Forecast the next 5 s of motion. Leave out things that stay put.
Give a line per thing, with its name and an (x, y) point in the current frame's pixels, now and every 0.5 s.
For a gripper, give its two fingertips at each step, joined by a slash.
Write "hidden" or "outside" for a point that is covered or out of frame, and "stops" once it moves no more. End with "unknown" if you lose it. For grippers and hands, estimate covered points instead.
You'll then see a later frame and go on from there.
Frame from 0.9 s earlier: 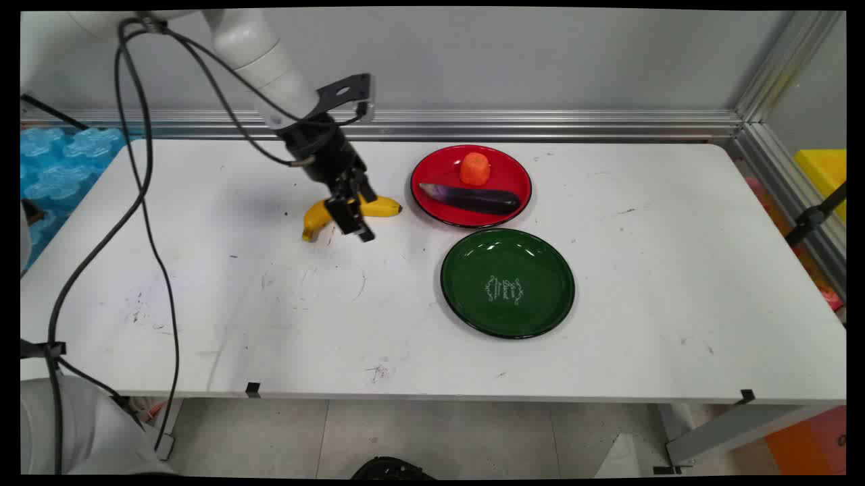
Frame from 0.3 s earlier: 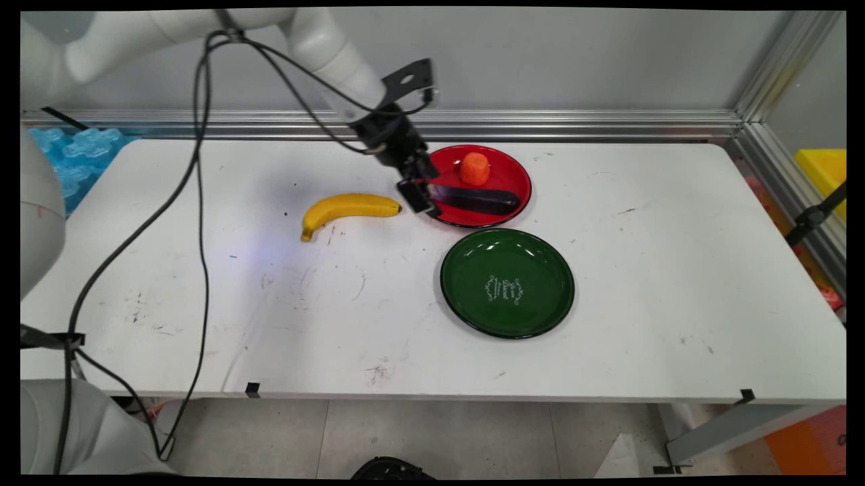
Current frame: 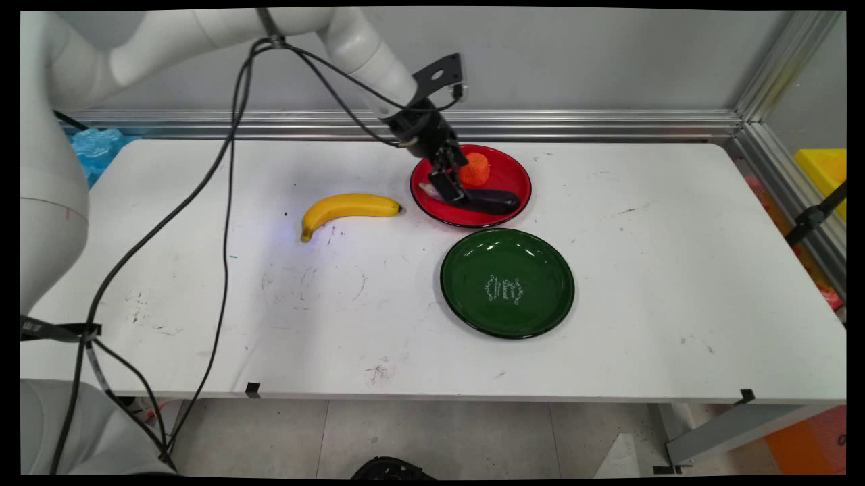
purple eggplant: (472, 200) (472, 200) (472, 200) (472, 200) (472, 200) (476, 193) (483, 180) (464, 179) (429, 197) (400, 213) (386, 222)
black robot gripper: (459, 203)/(465, 163) (475, 200)/(483, 162) (481, 204)/(492, 169) (480, 207)/(492, 176) (483, 208)/(490, 190) (488, 201)/(494, 186) (495, 188)/(499, 173) (476, 187)/(480, 173) (442, 206)/(447, 191) (413, 223)/(418, 206) (400, 231)/(405, 215)

